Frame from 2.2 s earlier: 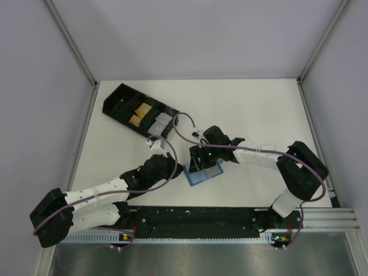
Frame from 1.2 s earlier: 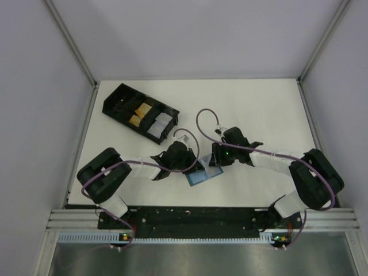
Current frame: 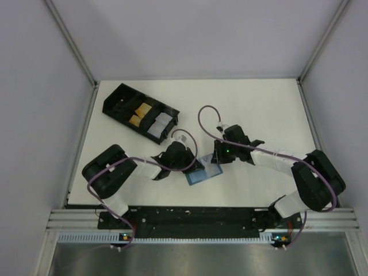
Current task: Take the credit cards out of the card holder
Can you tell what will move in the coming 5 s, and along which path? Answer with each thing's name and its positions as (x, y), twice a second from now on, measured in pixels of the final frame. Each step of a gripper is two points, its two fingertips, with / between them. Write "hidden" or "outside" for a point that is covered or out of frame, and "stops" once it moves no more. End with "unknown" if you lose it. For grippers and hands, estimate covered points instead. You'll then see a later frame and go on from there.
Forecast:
silver credit card: (210, 166) (210, 166) (210, 166) (210, 166) (209, 166) (206, 167) (202, 169) (198, 171) (195, 173) (197, 173) (198, 172)
robot's left gripper: (203, 167)/(204, 167) (203, 167)/(205, 166) (204, 167)/(204, 167) (204, 167)/(204, 167) (203, 167)/(204, 167) (204, 167)/(204, 167) (200, 170)/(200, 170) (193, 172)/(193, 172) (189, 175)/(189, 175) (193, 173)/(193, 173) (194, 172)/(194, 172)
robot's right gripper: (212, 161)/(215, 161) (213, 164)/(214, 163) (212, 165)/(213, 165) (214, 163)/(216, 162) (214, 164)/(215, 164) (214, 164)/(214, 164) (214, 164)/(214, 164) (214, 163)/(214, 163) (213, 161)/(217, 160) (198, 161)/(205, 157) (197, 167)/(199, 165)

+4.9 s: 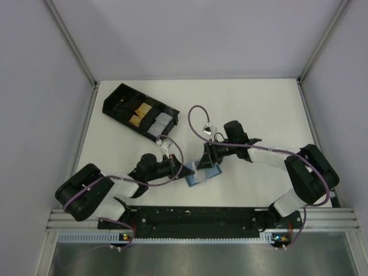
silver credit card: (198, 172) (197, 170) (198, 154) (194, 151) (193, 148) (194, 152) (193, 160) (190, 160) (181, 137) (172, 126) (171, 126)
robot's left gripper: (194, 172)/(194, 172) (191, 171)/(191, 171) (180, 157)/(186, 157) (188, 153)/(191, 154) (187, 151)/(187, 151) (189, 157)/(189, 157) (188, 166)/(188, 166) (175, 145)/(184, 158) (127, 125)/(147, 124) (161, 135)/(173, 132) (167, 134)/(175, 129)
robot's right gripper: (197, 168)/(200, 164) (197, 165)/(197, 165) (201, 149)/(201, 149) (196, 145)/(196, 145) (199, 147)/(202, 146) (201, 161)/(204, 149) (199, 165)/(199, 163) (195, 160)/(195, 160) (186, 132)/(186, 132) (177, 129)/(177, 129) (177, 130)/(177, 130)

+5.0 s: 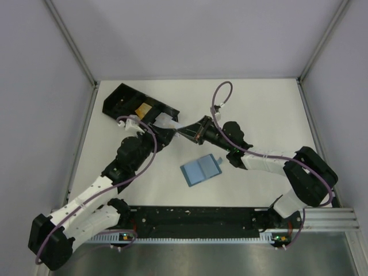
silver credit card: (171, 126) (171, 128) (161, 115) (163, 114) (163, 118) stops
robot's left gripper: (167, 135)/(175, 129) (168, 127)/(168, 127) (158, 115)/(158, 115) (163, 113)/(163, 113) (163, 117)/(167, 112) (154, 121)/(163, 111) (179, 148)/(190, 146) (189, 167)/(195, 167) (190, 173)/(193, 172) stops
robot's right gripper: (177, 130)/(177, 130) (180, 131)/(181, 133) (201, 133)/(208, 135) (211, 143)/(220, 145) (211, 146)/(220, 147) (211, 150)/(222, 150) (207, 158)/(216, 156) (209, 165)/(217, 163) (209, 167)/(215, 165) (203, 165)/(207, 163) (198, 169)/(202, 167)

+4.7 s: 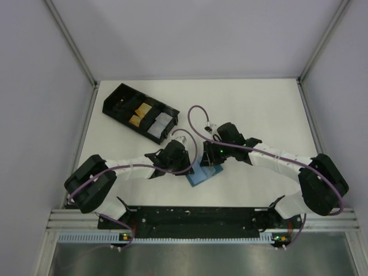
robot's left gripper: (191, 173)/(194, 172) (191, 173)/(193, 173) (185, 175)/(187, 174) (187, 170)/(190, 170) (203, 160)/(207, 159) (201, 155)/(204, 154) (188, 165)/(191, 165) (189, 170)/(190, 170) (190, 170)/(190, 170) (190, 170)/(191, 170) (194, 172)/(194, 172)
robot's right gripper: (200, 165)/(204, 164) (196, 174)/(200, 172) (200, 172)/(205, 170) (208, 157)/(216, 155) (212, 152)/(221, 149) (209, 155)/(216, 153) (201, 161)/(204, 160) (201, 168)/(203, 168) stops

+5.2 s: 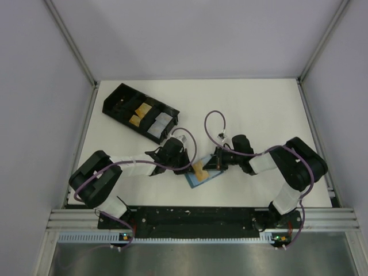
gold credit card: (201, 171) (203, 169) (212, 161) (209, 152) (205, 149) (198, 146) (165, 132) (141, 118) (140, 105) (142, 107) (142, 111)
robot's left gripper: (194, 172)/(194, 172) (194, 172)/(194, 172) (190, 172)/(191, 171) (188, 157)/(196, 156) (197, 150)/(201, 150) (200, 148)/(200, 148) (164, 129)/(164, 129) (139, 122)/(139, 122) (139, 105)/(139, 105) (140, 103)/(140, 102) (137, 119)/(141, 108)
robot's right gripper: (203, 168)/(203, 168) (207, 167)/(207, 167) (215, 158)/(215, 158) (214, 148)/(214, 148) (208, 147)/(208, 147) (208, 146)/(208, 146) (214, 143)/(223, 141) (224, 148)/(239, 146) (230, 147)/(247, 144) stops

